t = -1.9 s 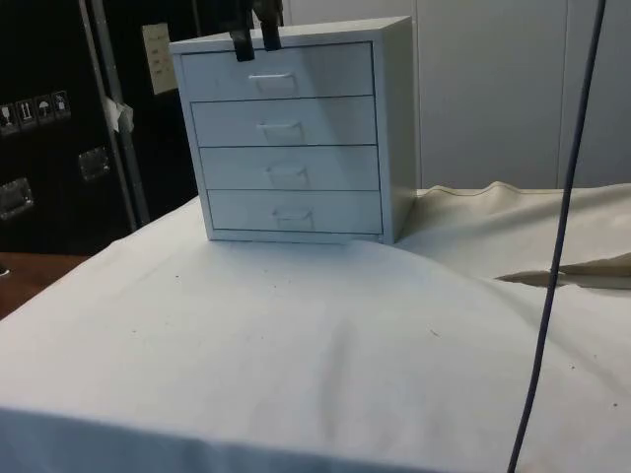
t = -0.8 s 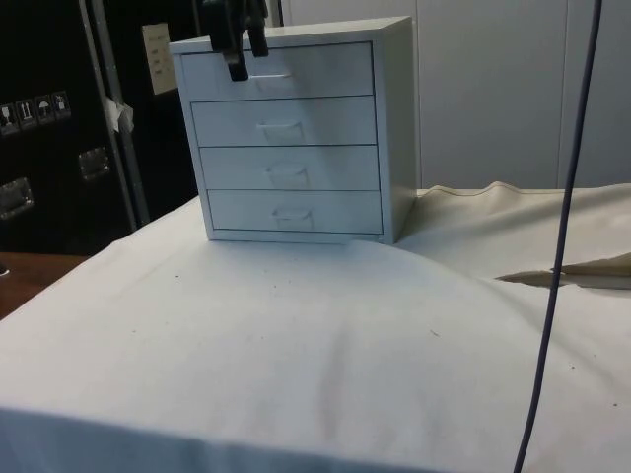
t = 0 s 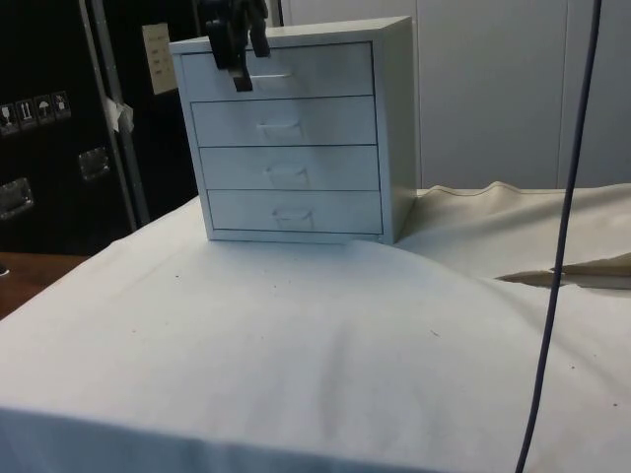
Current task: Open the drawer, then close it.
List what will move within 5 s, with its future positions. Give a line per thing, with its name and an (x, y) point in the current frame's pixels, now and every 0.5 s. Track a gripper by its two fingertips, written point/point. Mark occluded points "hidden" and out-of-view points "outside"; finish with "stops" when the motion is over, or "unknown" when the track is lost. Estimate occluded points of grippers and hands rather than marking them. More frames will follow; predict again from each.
white metal drawer: (279, 73) (279, 73) (279, 73) (279, 73) (279, 73) (276, 74) (271, 76) (266, 78) (261, 80) (257, 84) (257, 88)
black robot gripper: (245, 90)/(262, 55) (249, 99)/(265, 60) (251, 104)/(267, 65) (253, 110)/(269, 71) (259, 107)/(268, 81) (260, 98)/(264, 86) (254, 96)/(257, 88) (245, 99)/(248, 90) (236, 104)/(239, 95) (227, 110)/(230, 99) (221, 116)/(226, 96)

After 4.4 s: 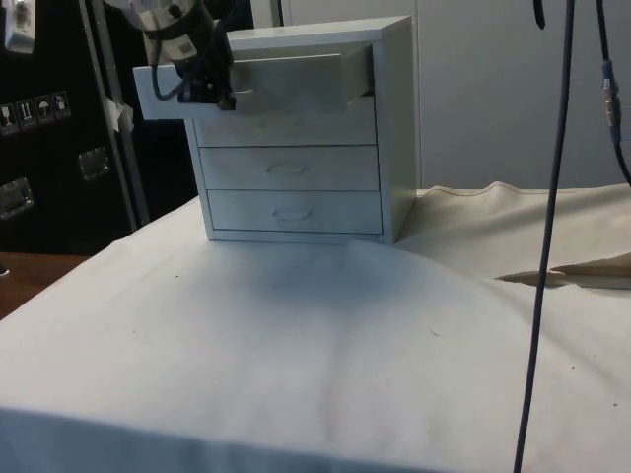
white metal drawer: (257, 83) (257, 87) (257, 92) (256, 97) (257, 104) (258, 110) stops
black robot gripper: (228, 108)/(231, 100) (222, 114)/(227, 96) (217, 120)/(223, 93) (211, 126)/(219, 90) (202, 150)/(216, 97) (195, 170)/(213, 104) (196, 171)/(214, 105) (204, 160)/(215, 124) (210, 148)/(214, 138) (219, 144)/(222, 138) (229, 140)/(231, 134)

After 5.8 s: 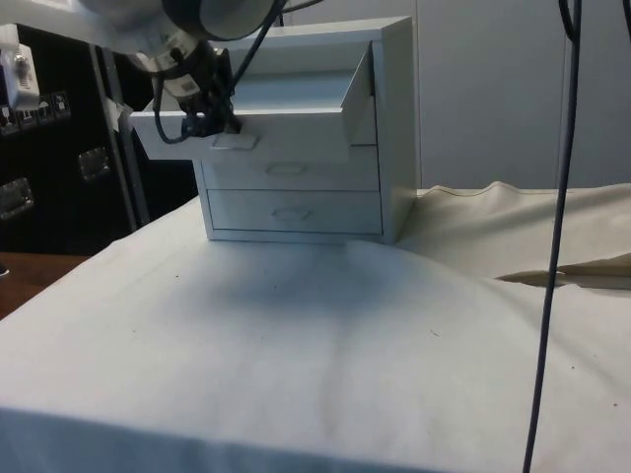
white metal drawer: (258, 109) (258, 102) (260, 93) (262, 84) (266, 79) (271, 77) (277, 74) stops
black robot gripper: (235, 131)/(238, 125) (234, 116)/(237, 109) (237, 99)/(240, 93) (240, 82)/(243, 76) (247, 75)/(250, 69) (255, 69)/(258, 63) (262, 65)/(265, 59) (262, 63)/(265, 57) (254, 64)/(257, 58) (248, 72)/(251, 54) (245, 82)/(248, 46)

